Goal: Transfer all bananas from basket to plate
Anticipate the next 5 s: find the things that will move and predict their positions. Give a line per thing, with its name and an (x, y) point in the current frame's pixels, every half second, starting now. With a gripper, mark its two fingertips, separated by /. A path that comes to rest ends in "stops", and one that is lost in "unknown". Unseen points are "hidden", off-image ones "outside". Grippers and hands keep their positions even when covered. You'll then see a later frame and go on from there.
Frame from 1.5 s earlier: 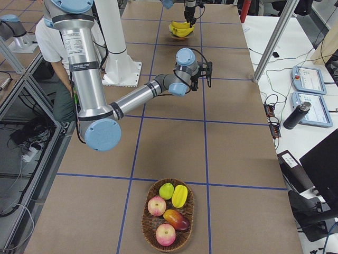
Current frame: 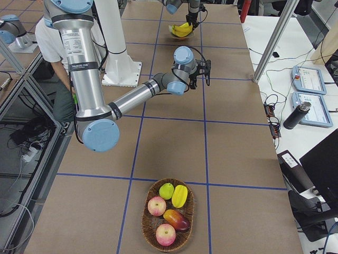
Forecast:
robot's left gripper: (189, 28)/(192, 30) (188, 28)/(193, 32) (187, 26)/(194, 32) (191, 21)/(197, 27) (192, 11)/(196, 16) (192, 1)/(192, 5) outside stops
robot's right gripper: (197, 71)/(196, 86) (196, 71)/(195, 85) (196, 71)/(195, 85) (200, 76)/(198, 91) (203, 99)/(201, 115) (195, 126)/(194, 142) (187, 145)/(189, 163) (183, 150)/(187, 168) (184, 148)/(188, 166) stops

